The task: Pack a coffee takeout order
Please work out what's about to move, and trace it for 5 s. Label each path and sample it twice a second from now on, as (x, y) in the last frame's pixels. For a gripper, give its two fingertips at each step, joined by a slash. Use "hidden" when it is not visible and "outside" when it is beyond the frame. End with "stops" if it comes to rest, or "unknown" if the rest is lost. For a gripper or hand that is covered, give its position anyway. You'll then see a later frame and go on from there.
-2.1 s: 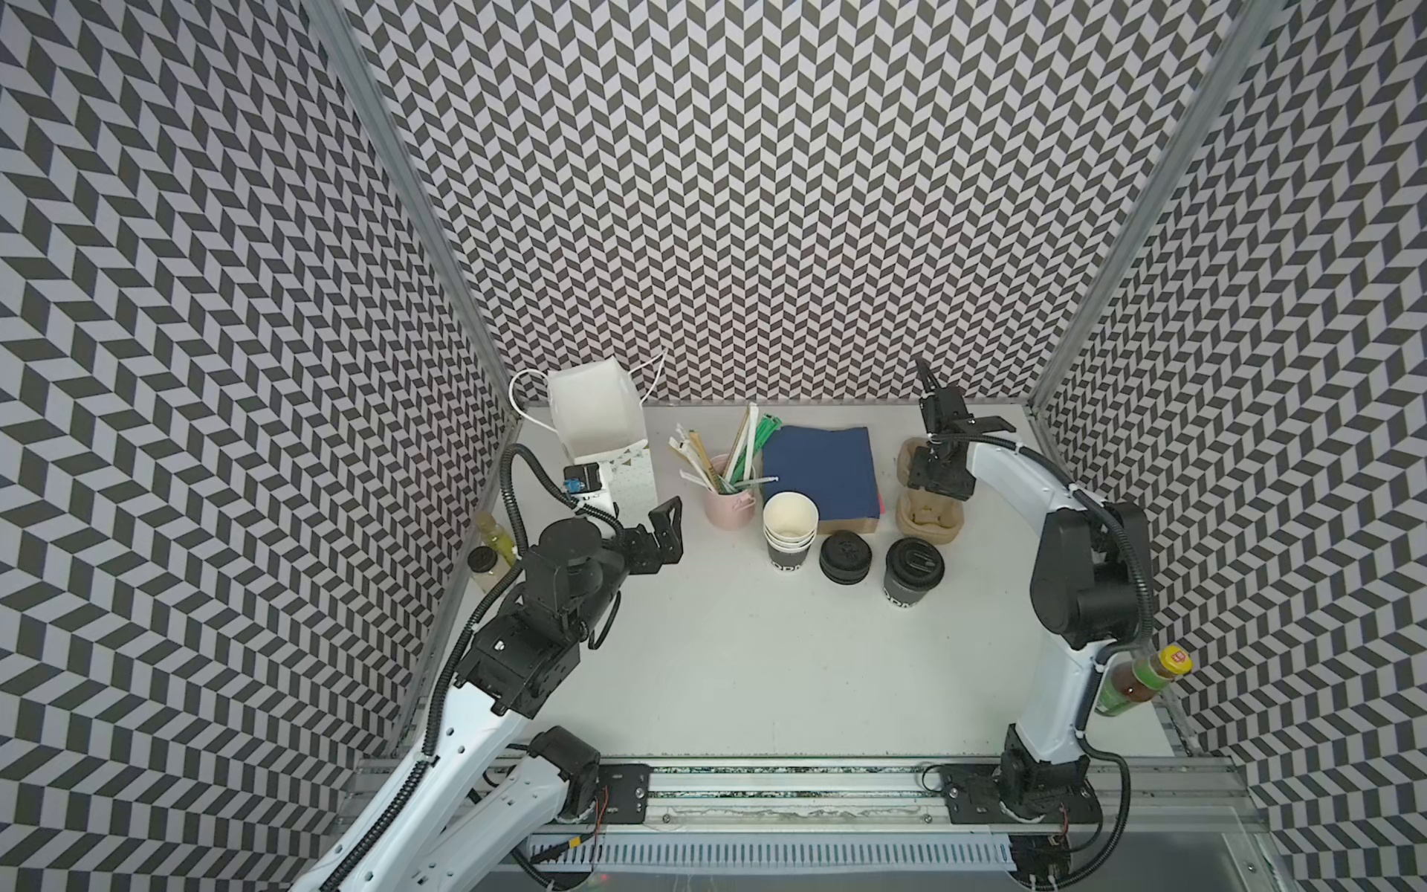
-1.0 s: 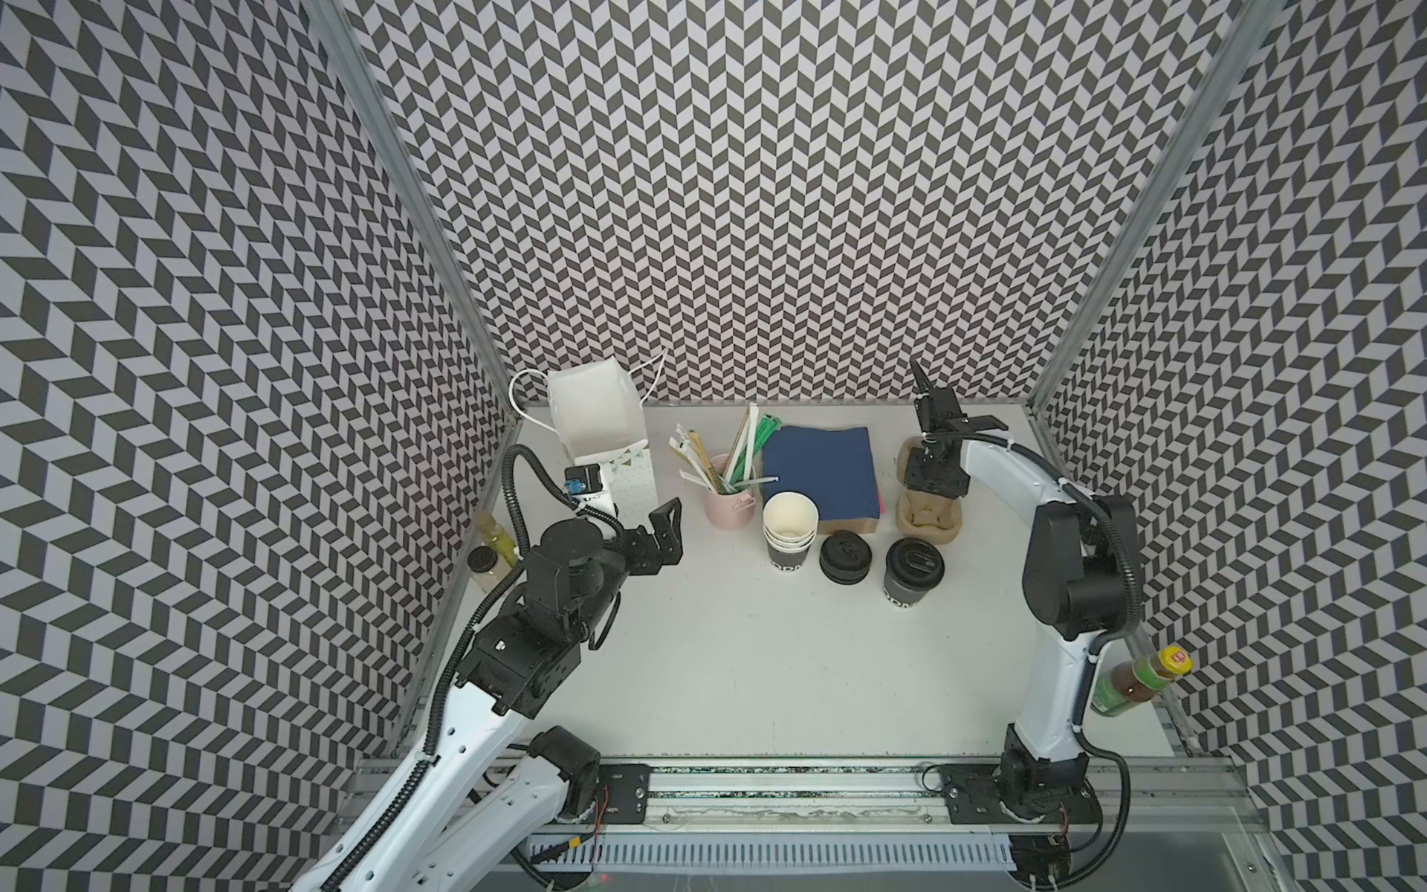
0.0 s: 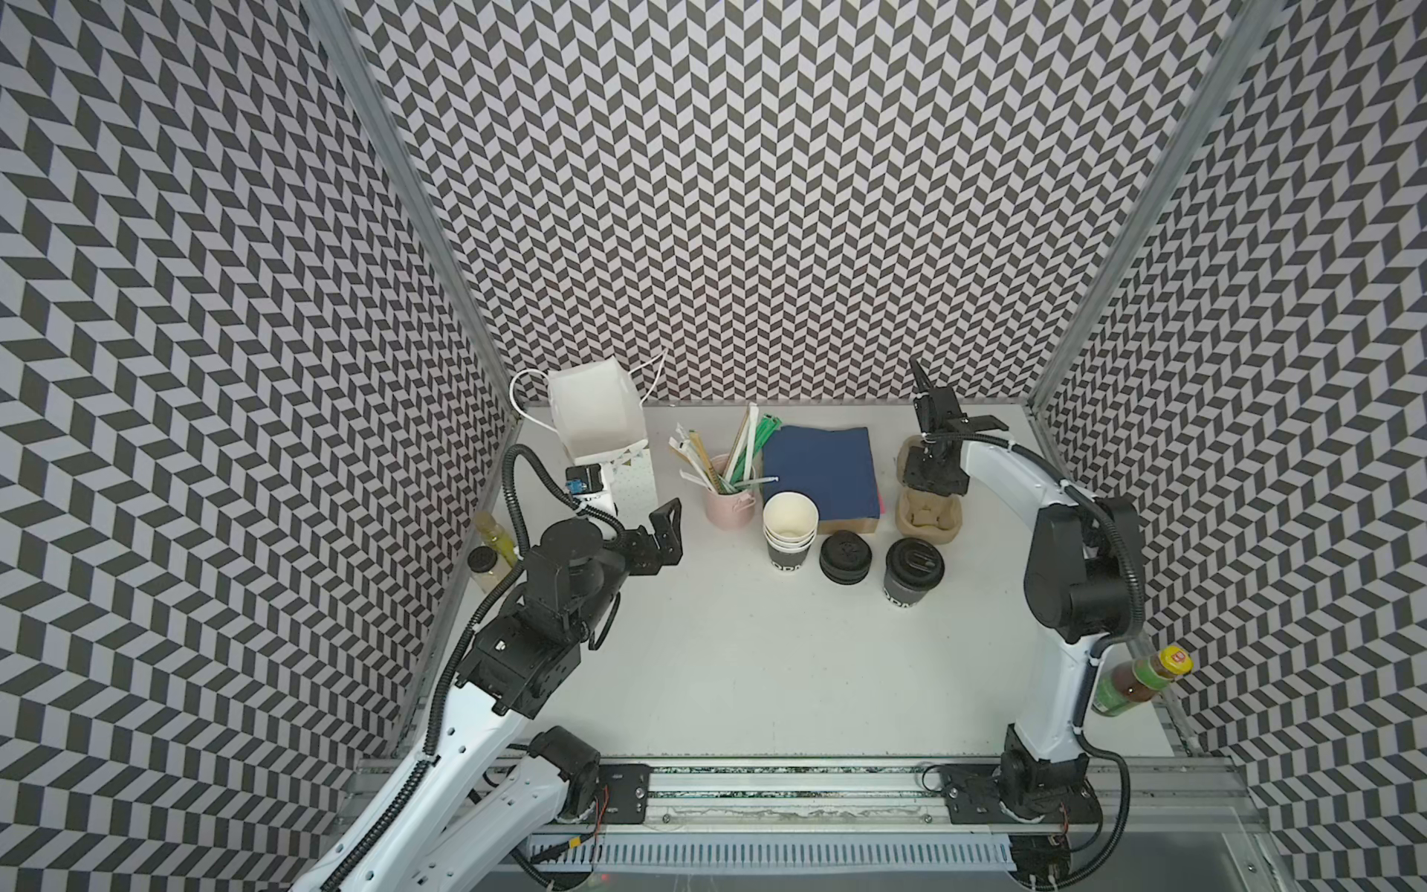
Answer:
brown pulp cup carrier: (930, 491) (933, 465) (935, 439) (895, 466) (846, 549) (833, 631) (832, 661) stops
left gripper: (678, 497)/(680, 529) (674, 496)/(676, 528) (670, 495)/(673, 527) (661, 494)/(664, 525) (645, 490)/(652, 523) (633, 487)/(642, 520) (629, 456)/(640, 489) (587, 416)/(607, 450) (552, 387)/(580, 420) (557, 395)/(581, 425) (562, 403)/(583, 429)
right gripper: (912, 484)/(932, 491) (919, 461)/(933, 471) (927, 437)/(934, 452) (890, 466)/(895, 481) (840, 547)/(848, 564) (823, 628)/(834, 644) (819, 657)/(832, 672) (818, 656)/(833, 674) (812, 639)/(832, 675) (812, 621)/(832, 660) (812, 611)/(832, 652)

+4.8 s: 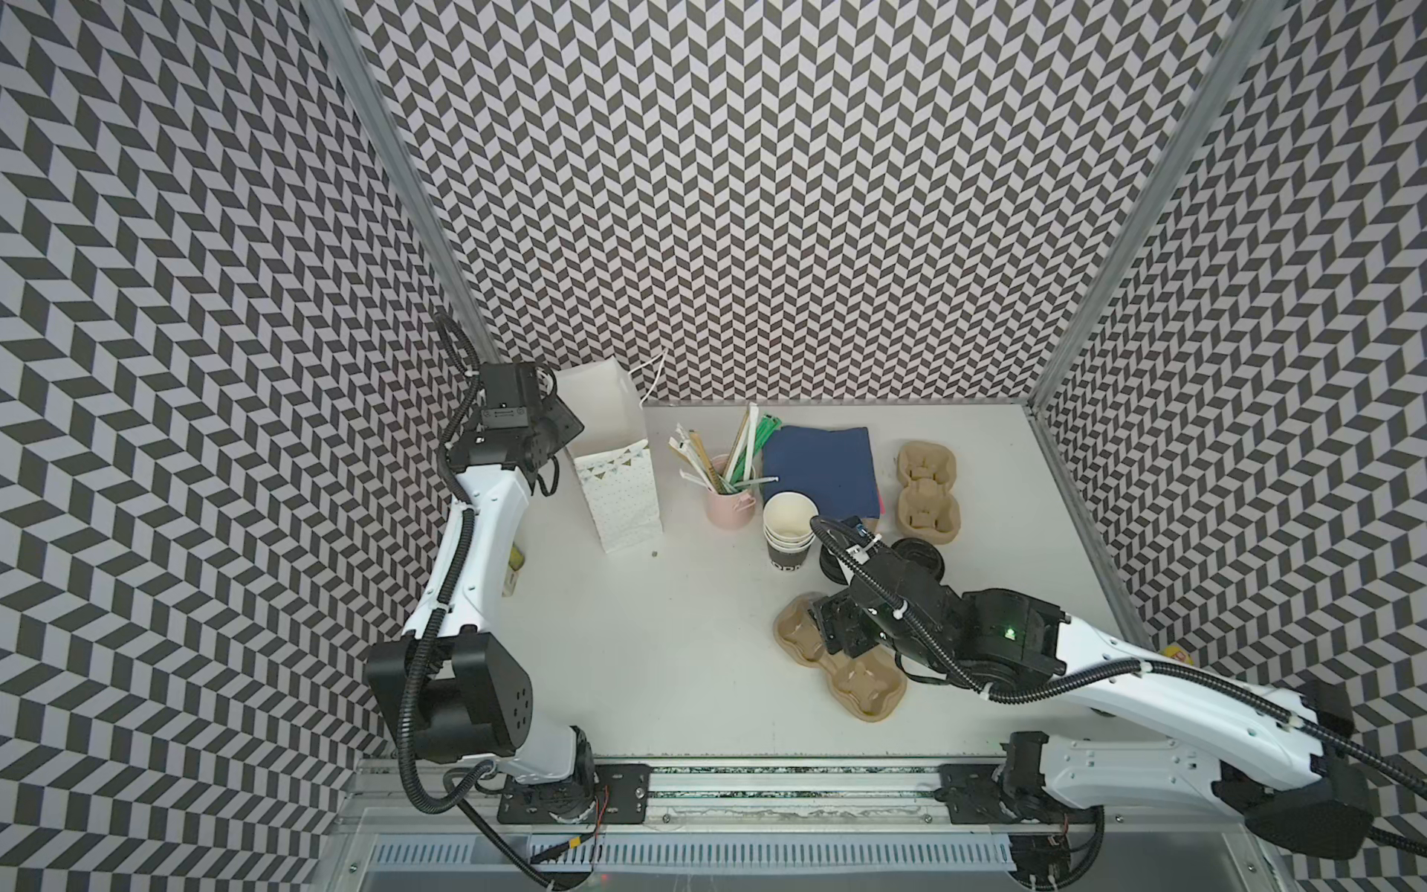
white paper bag with handles: (606, 455) (606, 455) (606, 455) (606, 442) (617, 477) (629, 515) (652, 574) (653, 591) stops
left gripper: (560, 399)/(582, 428) (566, 408)/(584, 430) (573, 415)/(586, 430) (571, 413)/(584, 430) (575, 463)/(585, 486) (580, 517)/(586, 546) (601, 558)/(605, 576) (611, 569)/(613, 582) (615, 561)/(618, 575) (604, 524)/(606, 542) (583, 523)/(588, 544)
right gripper: (812, 611)/(832, 651) (812, 611)/(832, 653) (812, 613)/(832, 656) (814, 613)/(834, 658) (816, 610)/(836, 654) (818, 607)/(838, 649) (823, 618)/(843, 660) (828, 641)/(849, 681) stops

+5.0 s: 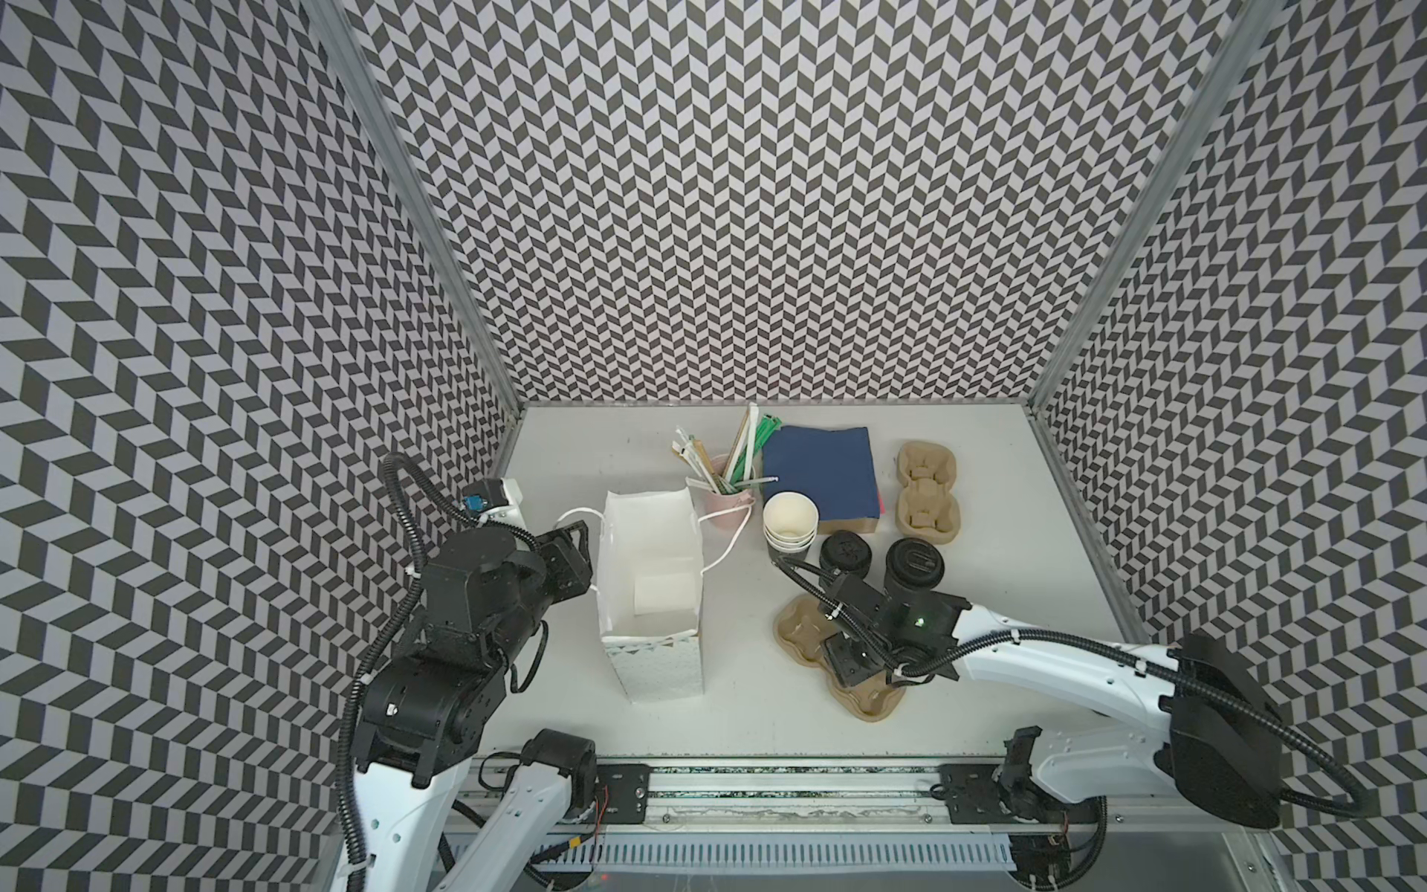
brown pulp cup carrier: (841, 656) (841, 656) (841, 656) (840, 656) (838, 656) (838, 656) (837, 656) (842, 633) (845, 592) (838, 560) (793, 540)
left gripper: (584, 522)/(589, 542) (583, 541)/(590, 558) (597, 551)/(601, 561) (592, 548)/(597, 557) (576, 537)/(583, 547) (552, 528)/(560, 539) (536, 526)/(545, 537) (535, 526)/(544, 537) (536, 525)/(545, 536) (550, 529)/(559, 539) (577, 545)/(586, 554)
right gripper: (821, 644)/(845, 685) (821, 644)/(845, 685) (822, 646)/(845, 686) (822, 647)/(844, 686) (820, 647)/(842, 684) (818, 647)/(839, 681) (816, 647)/(836, 677) (824, 624)/(839, 650) (830, 587)/(842, 606) (824, 557)/(834, 572) (782, 538)/(789, 550)

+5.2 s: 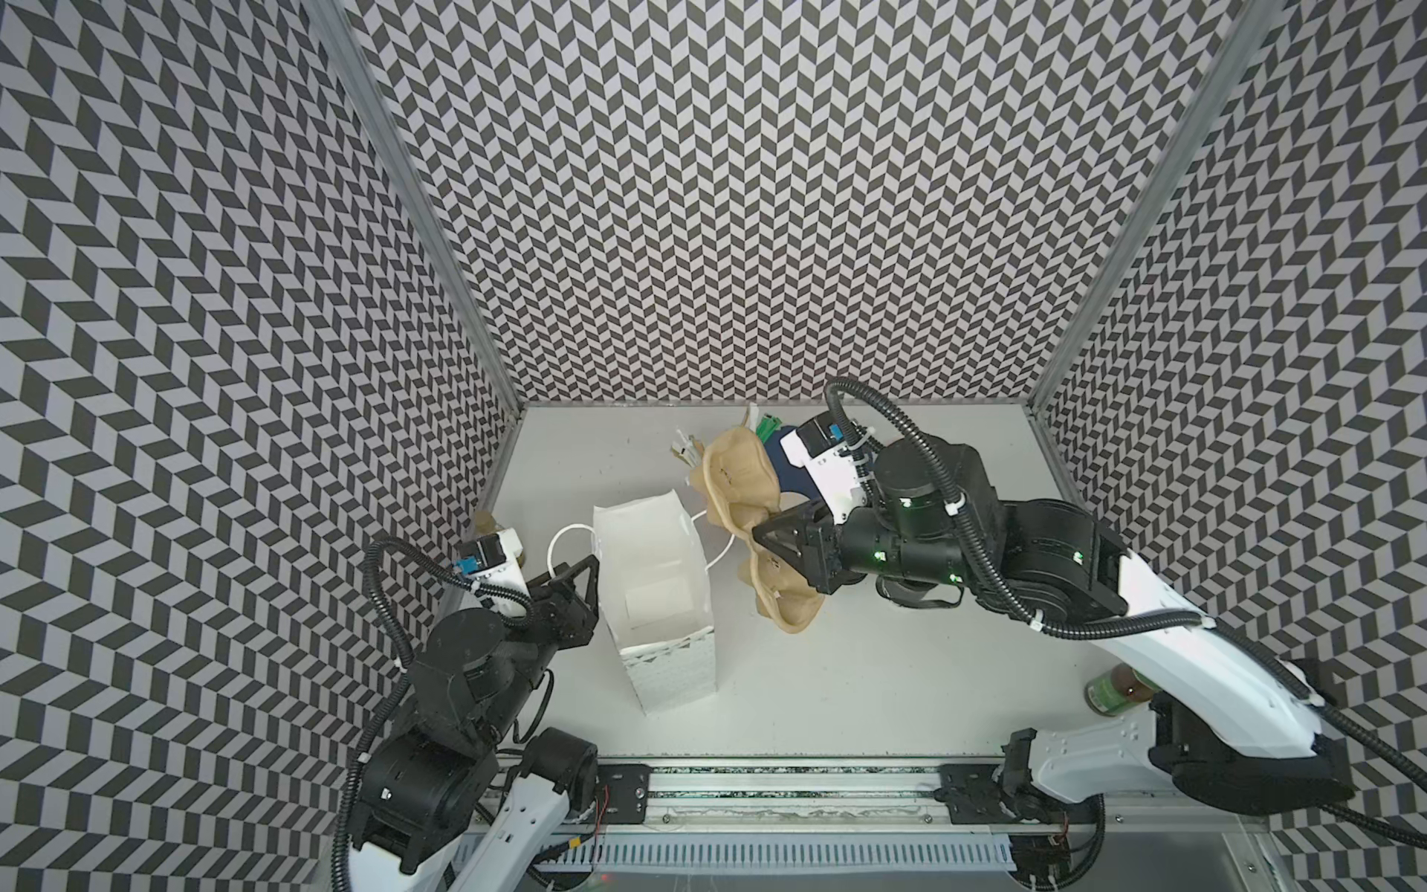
brown pulp cup carrier: (760, 531) (771, 517) (782, 507) (792, 500) (807, 483) (823, 465) (827, 460) (827, 464) (823, 472) (808, 485) (785, 502)
white paper bag with handles: (658, 598) (658, 598) (658, 599) (667, 601) (691, 597) (717, 599) (740, 614) (758, 604) (759, 604) (760, 605) (776, 607)
left gripper: (591, 555)/(600, 564) (608, 564)/(617, 573) (616, 566)/(624, 575) (619, 561)/(626, 570) (639, 556)/(645, 565) (664, 559)/(671, 568) (689, 568)/(696, 577) (702, 560)/(709, 569) (707, 563)/(712, 571) (712, 561)/(717, 570) (715, 549)/(722, 558)
right gripper: (751, 529)/(758, 540) (763, 517)/(769, 529) (773, 508)/(779, 519) (784, 500)/(790, 511) (800, 484)/(807, 495) (817, 468)/(823, 479) (821, 464)/(827, 476) (821, 466)/(827, 477) (816, 476)/(823, 487) (800, 488)/(807, 500) (772, 500)/(779, 511)

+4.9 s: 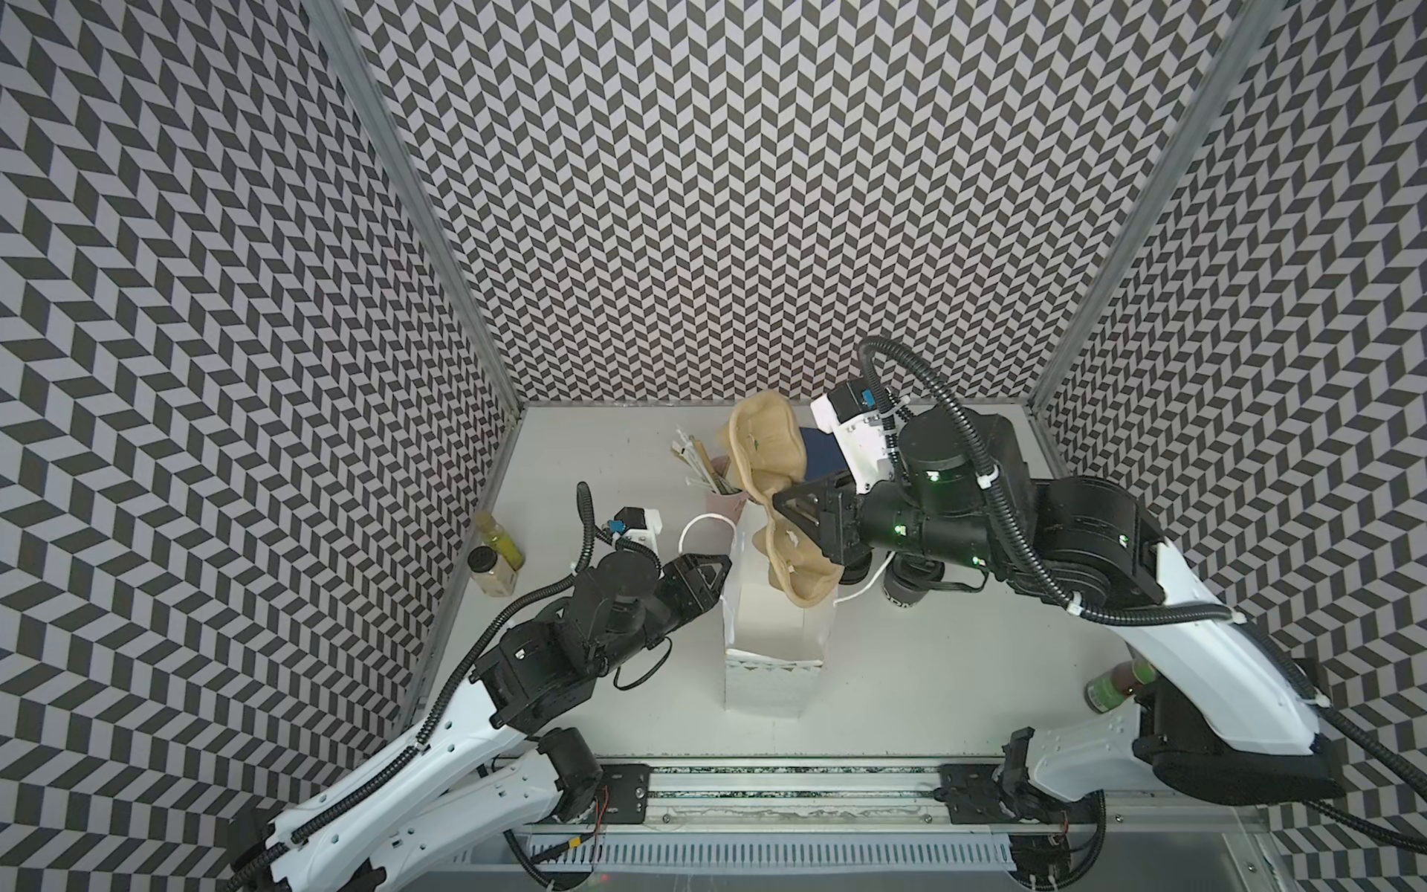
brown pulp cup carrier: (785, 500) (787, 513) (787, 542) (788, 558) (792, 553) (789, 557) (783, 572) (787, 582) (794, 576) (792, 571) (788, 566)
left gripper: (725, 555)/(731, 564) (676, 522)/(682, 535) (634, 506)/(642, 517) (607, 499)/(616, 508) stops
right gripper: (771, 497)/(778, 508) (774, 508)/(780, 520) (772, 535)/(782, 546) (774, 549)/(784, 560) (780, 544)/(789, 555) (771, 551)/(783, 562) (767, 565)/(778, 576) (771, 575)/(783, 586) (779, 570)/(790, 581) (776, 564)/(788, 575) (772, 556)/(783, 567)

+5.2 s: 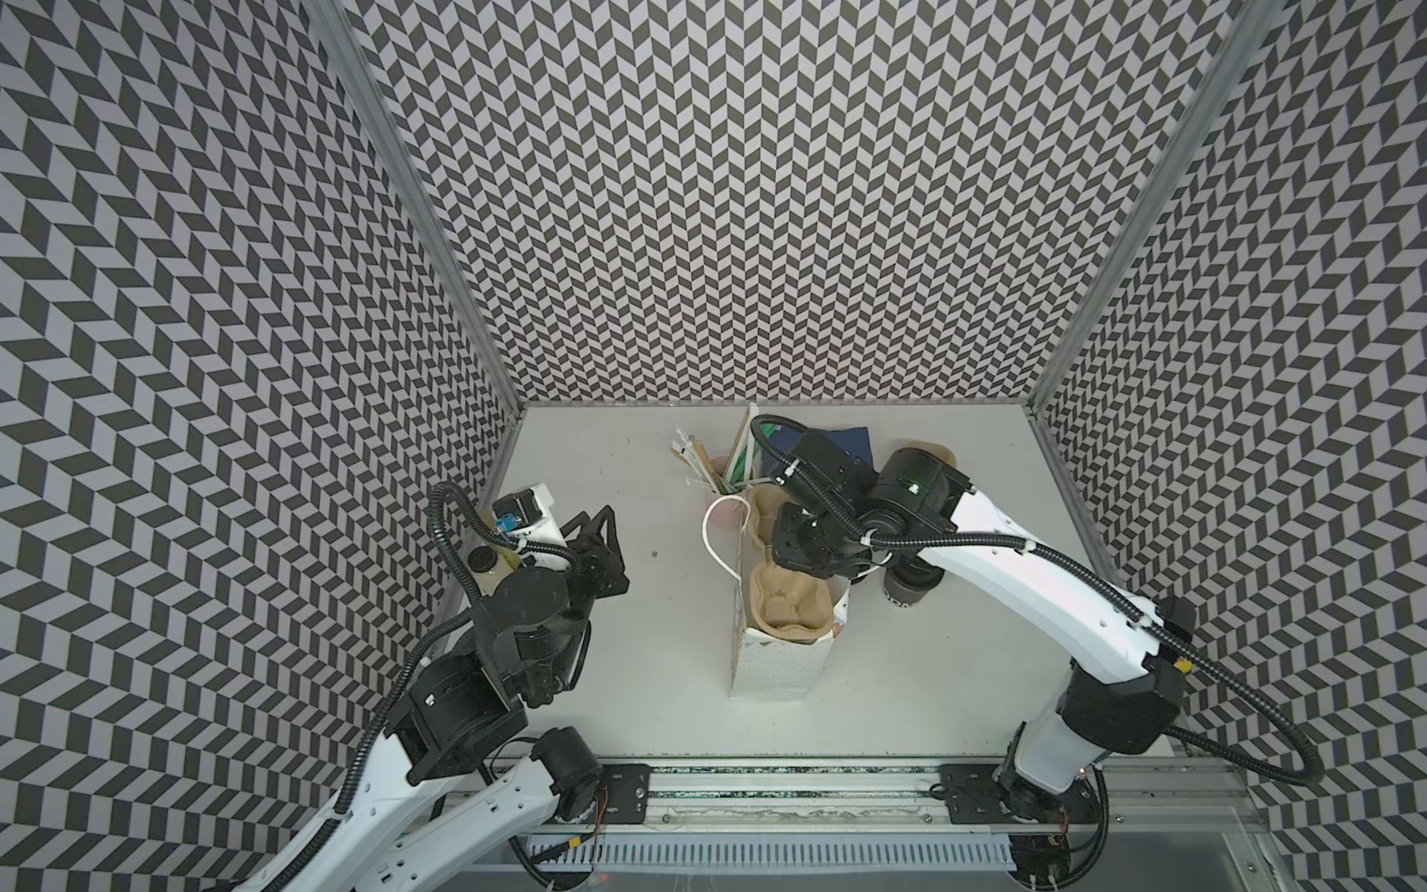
brown pulp cup carrier: (787, 562) (787, 560) (787, 559) (788, 562) (792, 579) (796, 586) (798, 588) (798, 593) (798, 598) (799, 603) (805, 609)
white paper bag with handles: (785, 591) (785, 591) (785, 591) (786, 593) (792, 603) (794, 609) (793, 612) (791, 615) (789, 619) (787, 624) (789, 633)
left gripper: (609, 506)/(615, 515) (609, 505)/(615, 514) (609, 505)/(615, 514) (609, 504)/(615, 513) (618, 505)/(624, 514) (665, 518)/(672, 527) (711, 546)/(717, 555) stops
right gripper: (771, 551)/(783, 562) (771, 550)/(783, 561) (771, 549)/(783, 560) (772, 553)/(783, 564) (776, 573)/(788, 584) (778, 580)/(789, 591) (778, 581)/(789, 592) (779, 585)/(790, 595) (780, 590)/(791, 599) (781, 594)/(792, 603) (785, 600)/(796, 609)

